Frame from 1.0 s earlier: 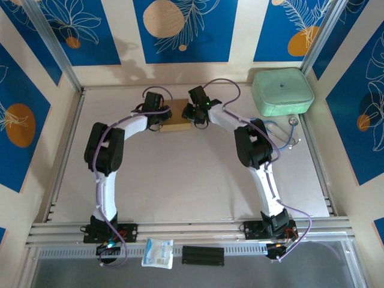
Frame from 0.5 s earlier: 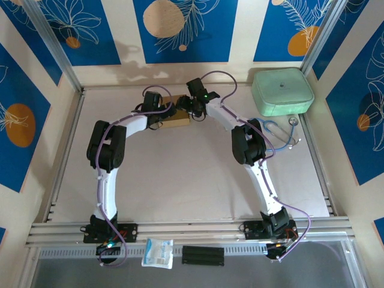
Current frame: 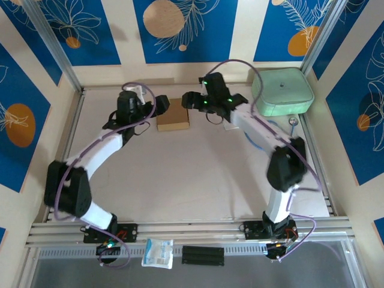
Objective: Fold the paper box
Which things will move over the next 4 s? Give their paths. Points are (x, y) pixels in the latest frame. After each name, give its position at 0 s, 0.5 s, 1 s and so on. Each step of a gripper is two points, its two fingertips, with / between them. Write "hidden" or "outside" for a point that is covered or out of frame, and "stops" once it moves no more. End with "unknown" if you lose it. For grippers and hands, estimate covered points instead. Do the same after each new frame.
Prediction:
robot's left gripper: (150, 105)/(167, 100) (136, 131)/(155, 131) (120, 137)/(143, 138) (112, 141)/(136, 143) (109, 145)/(133, 147) (109, 148)/(131, 149) (110, 140)/(130, 140) (112, 138)/(132, 138) (112, 137)/(132, 138)
robot's right gripper: (185, 102)/(200, 104) (230, 127)/(250, 129) (246, 140)/(266, 142) (237, 139)/(257, 136) (243, 135)/(261, 134) stops

